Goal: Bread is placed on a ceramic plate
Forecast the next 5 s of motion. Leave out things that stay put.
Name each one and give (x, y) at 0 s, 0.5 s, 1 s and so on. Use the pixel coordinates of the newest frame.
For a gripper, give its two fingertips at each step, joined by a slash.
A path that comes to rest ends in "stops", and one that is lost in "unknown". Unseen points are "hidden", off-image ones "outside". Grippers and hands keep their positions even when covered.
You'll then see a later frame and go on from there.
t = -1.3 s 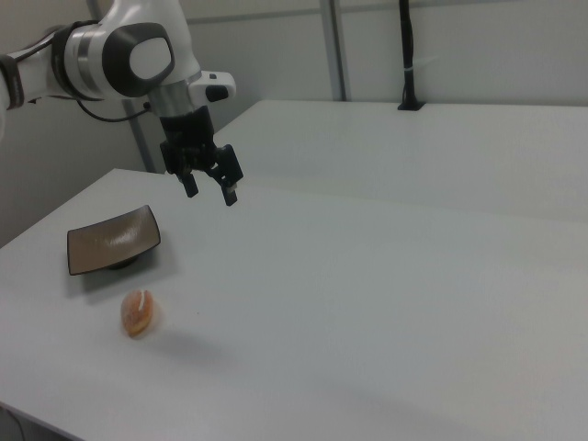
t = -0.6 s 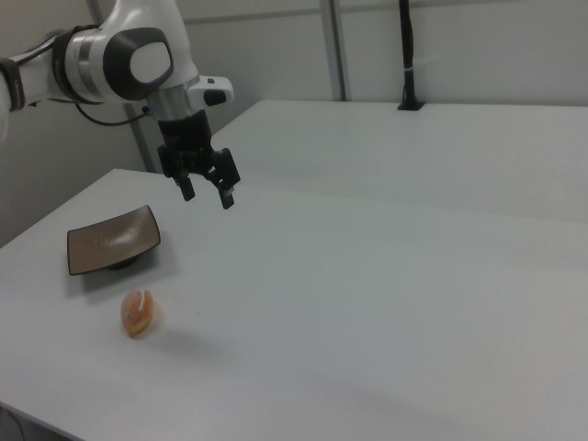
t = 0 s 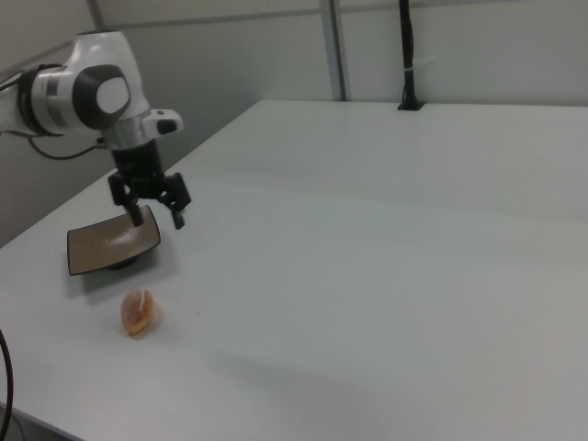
orange bread roll: (137, 313) (137, 313) (137, 313) (137, 311) (135, 273) (128, 255) (120, 246) (114, 243) (109, 244) stops
gripper: (183, 227)/(145, 224) (151, 266)/(111, 267) (162, 294)/(123, 296) (151, 305)/(132, 307) (149, 277)/(134, 277) (144, 229)/(129, 229) (128, 231)/(113, 229) (138, 233)/(108, 229) (142, 220)/(112, 218) (162, 223)/(128, 225) (199, 215)/(166, 206)

